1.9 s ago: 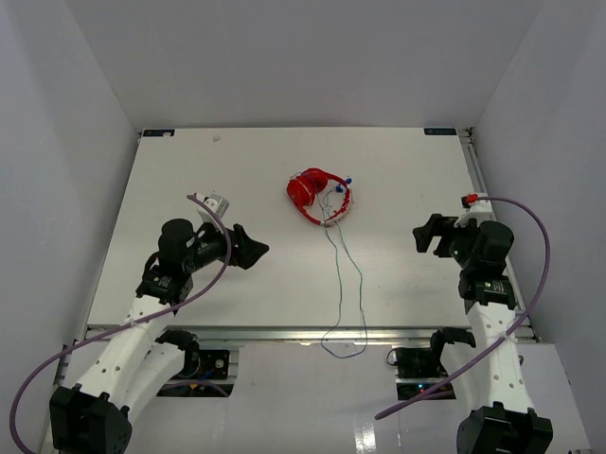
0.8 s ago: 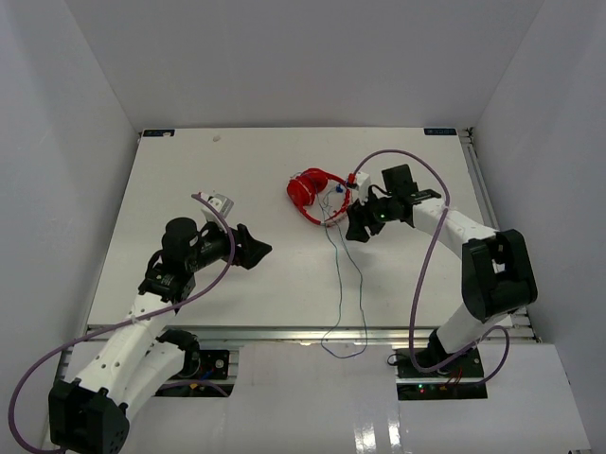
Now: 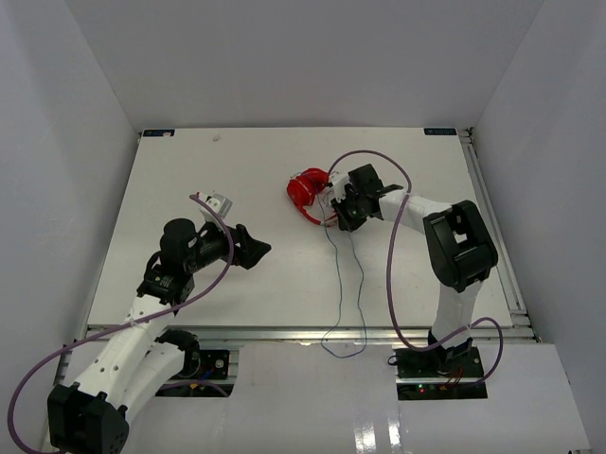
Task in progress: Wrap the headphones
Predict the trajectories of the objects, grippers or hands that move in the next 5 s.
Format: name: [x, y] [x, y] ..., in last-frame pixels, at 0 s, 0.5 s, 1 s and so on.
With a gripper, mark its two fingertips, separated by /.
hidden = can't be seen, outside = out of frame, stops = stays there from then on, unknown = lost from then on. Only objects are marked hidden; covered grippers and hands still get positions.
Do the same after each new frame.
red headphones: [317, 194] [317, 194] [317, 194] [317, 194] [317, 194] [319, 195] [322, 191] [300, 163] [292, 201] [268, 209] [251, 211]
thin blue cable with earbuds: [344, 270] [358, 260] [370, 253] [370, 253] [366, 253] [366, 253] [366, 251] [350, 248] [346, 255] stops
robot's left gripper: [248, 234]/[270, 246] [248, 234]/[270, 245] [256, 232]/[277, 243] [328, 186]/[352, 195] [330, 205]/[354, 216] [340, 211]/[350, 216] [352, 204]/[353, 204] [311, 134]/[312, 134] [301, 174]/[301, 173] [258, 185]/[258, 184] [232, 192]/[234, 177]
robot's right gripper: [341, 227]/[341, 227] [403, 151]/[404, 151] [417, 193]/[437, 190] [402, 223]/[426, 206] [400, 238]/[417, 216] [401, 238]/[417, 216] [404, 240]/[419, 216] [403, 243]/[416, 219] stops

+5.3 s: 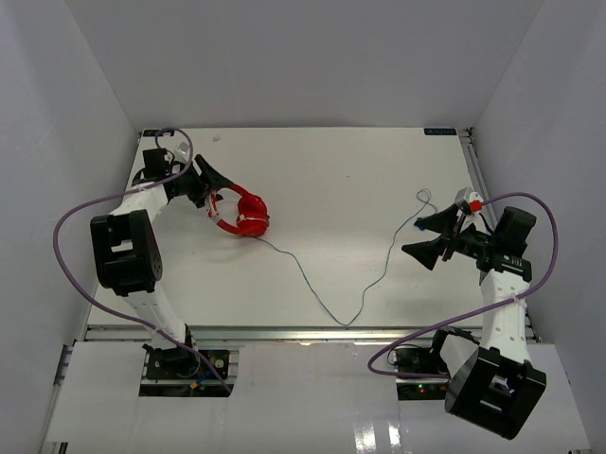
red headphones: [241, 212] [246, 214] [242, 215] [240, 216] [236, 218] [236, 220] [242, 214] [260, 188] [272, 163] [273, 142] [272, 129]
thin blue cable with earbuds: [350, 258] [352, 259] [352, 259] [350, 258] [350, 258] [350, 258] [351, 256] [352, 247] [352, 235] [353, 219] [353, 209]
robot's left gripper: [223, 197]/[233, 184] [220, 214]/[237, 210] [209, 216]/[226, 215] [203, 212]/[229, 211] [200, 214]/[211, 214] [196, 221]/[217, 220] [206, 222]/[207, 222] [226, 205]/[226, 205] [238, 166]/[238, 166] [244, 155]/[244, 155] [243, 140]/[243, 140]
robot's right gripper: [402, 245]/[415, 221] [402, 245]/[415, 222] [402, 245]/[415, 222] [402, 245]/[415, 222] [402, 245]/[415, 222] [402, 246]/[415, 222] [402, 246]/[414, 222] [370, 284]/[371, 253] [335, 261]/[339, 230] [308, 241]/[316, 214] [303, 246]/[307, 217]

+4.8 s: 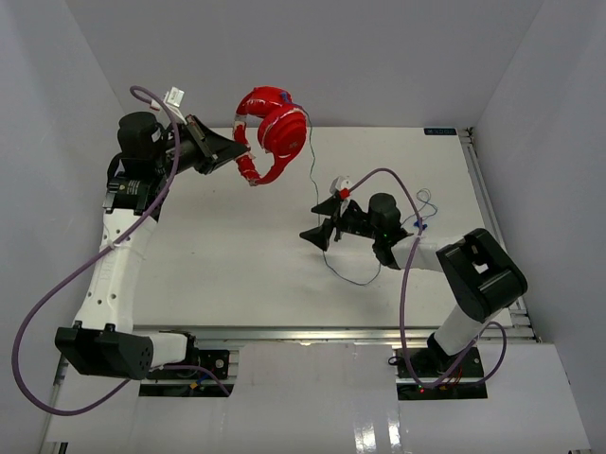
red headphones: [273, 131] [269, 126] [267, 125] [267, 124] [281, 140] [308, 182] [313, 192] [288, 199] [299, 206] [320, 253] [330, 252]
thin blue cable with earbuds: [354, 210] [351, 207] [351, 207] [354, 207] [366, 212] [378, 222] [375, 226] [369, 227] [370, 230] [365, 239] [365, 237]
robot's left gripper: [245, 147]/[245, 147] [240, 139]/[240, 139] [238, 139]/[238, 139] [238, 137]/[238, 137] [229, 128]/[229, 128] [279, 184]/[279, 184] [281, 185]/[281, 185] [249, 186]/[249, 186] [265, 191]/[265, 191] [290, 229]/[290, 229] [304, 233]/[304, 233]
robot's right gripper: [299, 233]/[310, 210] [314, 243]/[313, 214] [302, 242]/[311, 215] [295, 211]/[295, 210] [318, 214]/[318, 213] [361, 171]/[361, 170] [350, 198]/[351, 197] [355, 200]/[355, 198] [334, 201]/[334, 199] [335, 181]/[335, 180] [342, 195]/[342, 194]

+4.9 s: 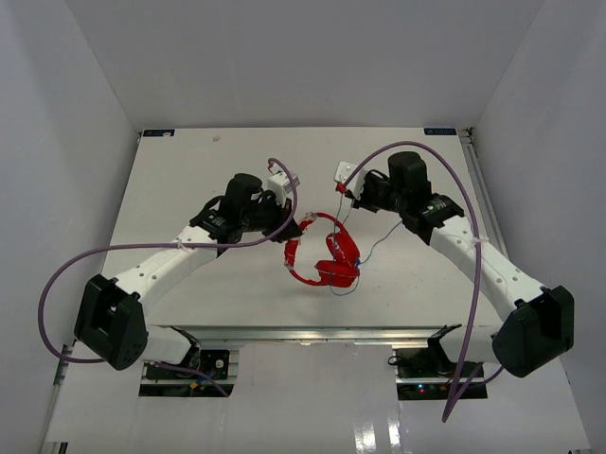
red headphones: [328, 253] [337, 247] [343, 230] [343, 196] [341, 171] [334, 157] [327, 150] [320, 150] [314, 151] [309, 154] [304, 150]
thin blue cable with earbuds: [365, 237] [365, 237] [365, 230] [363, 212] [360, 189] [356, 180] [352, 176] [347, 177] [342, 177] [338, 178] [333, 176]
robot's left gripper: [301, 231]/[301, 231] [310, 230]/[310, 230] [315, 219]/[315, 219] [309, 182]/[309, 182] [302, 162]/[302, 162] [293, 153]/[293, 153] [288, 152]/[288, 152] [283, 153]/[283, 153] [280, 154]/[280, 154] [269, 153]/[269, 153] [268, 154]/[268, 154]
robot's right gripper: [347, 191]/[347, 190] [343, 205]/[343, 204] [341, 214]/[348, 195] [338, 235]/[343, 210] [328, 251]/[330, 222] [327, 238]/[336, 209] [312, 228]/[321, 201] [327, 264]/[319, 237] [334, 268]/[327, 244] [331, 263]/[325, 242] [328, 254]/[325, 240]

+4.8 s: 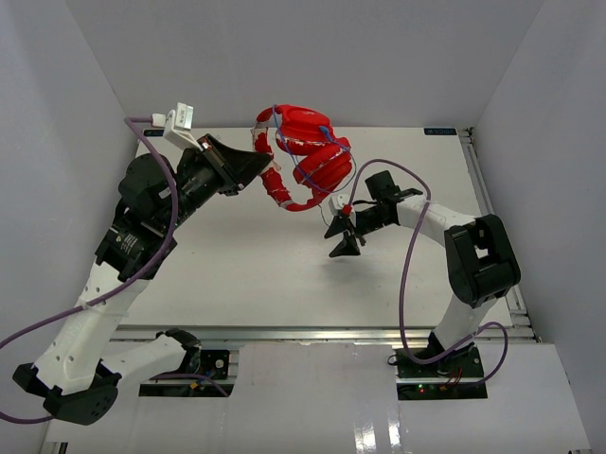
red headphones: [307, 155] [301, 144] [301, 142] [307, 151] [310, 168] [321, 202] [326, 217] [328, 226] [334, 218] [338, 205] [334, 195]
thin blue cable with earbuds: [336, 179] [330, 173] [329, 170] [333, 172] [337, 182] [355, 207] [357, 216] [358, 220] [357, 220] [354, 211] [349, 203]
robot's left gripper: [268, 154]/[268, 154] [266, 153]/[266, 153] [262, 144]/[262, 144] [262, 157]/[262, 157] [267, 169]/[267, 169] [281, 196]/[281, 196] [294, 206]/[294, 206] [297, 209]/[297, 209] [301, 204]/[301, 204] [308, 196]/[308, 196] [306, 188]/[306, 188]
robot's right gripper: [328, 255]/[324, 237] [330, 248]/[330, 246] [341, 221]/[341, 220] [359, 189]/[359, 188] [357, 185]/[357, 184] [357, 175]/[357, 174] [351, 179]/[351, 179] [352, 178]/[352, 177] [339, 197]/[341, 188] [345, 200]/[351, 179] [358, 203]/[365, 176]

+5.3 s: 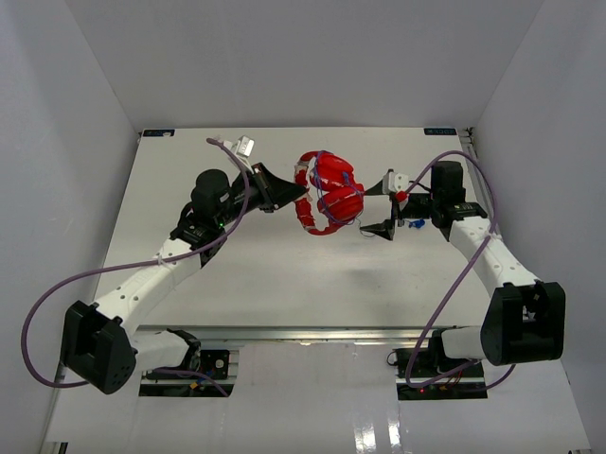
red headphones: [331, 190] [329, 184] [324, 172] [318, 150] [305, 133] [294, 129] [285, 146] [289, 170] [305, 216] [300, 223] [309, 234]
thin blue cable with earbuds: [347, 200] [345, 196] [341, 184] [334, 168] [320, 156] [308, 156] [307, 161] [310, 178] [315, 220] [315, 225] [328, 235]
robot's left gripper: [305, 188]/[305, 188] [302, 184]/[302, 184] [299, 172]/[299, 172] [287, 151]/[287, 151] [278, 145]/[278, 145] [257, 140]/[257, 140] [242, 161]/[242, 161] [253, 177]/[253, 177] [273, 211]/[273, 211] [267, 213]/[267, 213] [278, 220]/[278, 220]
robot's right gripper: [360, 227]/[363, 194] [358, 233]/[361, 200] [349, 220]/[354, 188] [344, 211]/[347, 198] [346, 207]/[346, 206] [338, 221]/[338, 220] [362, 179]/[362, 178] [346, 172]/[347, 171] [336, 186]/[336, 185] [327, 198]/[327, 197] [327, 193]/[326, 192]

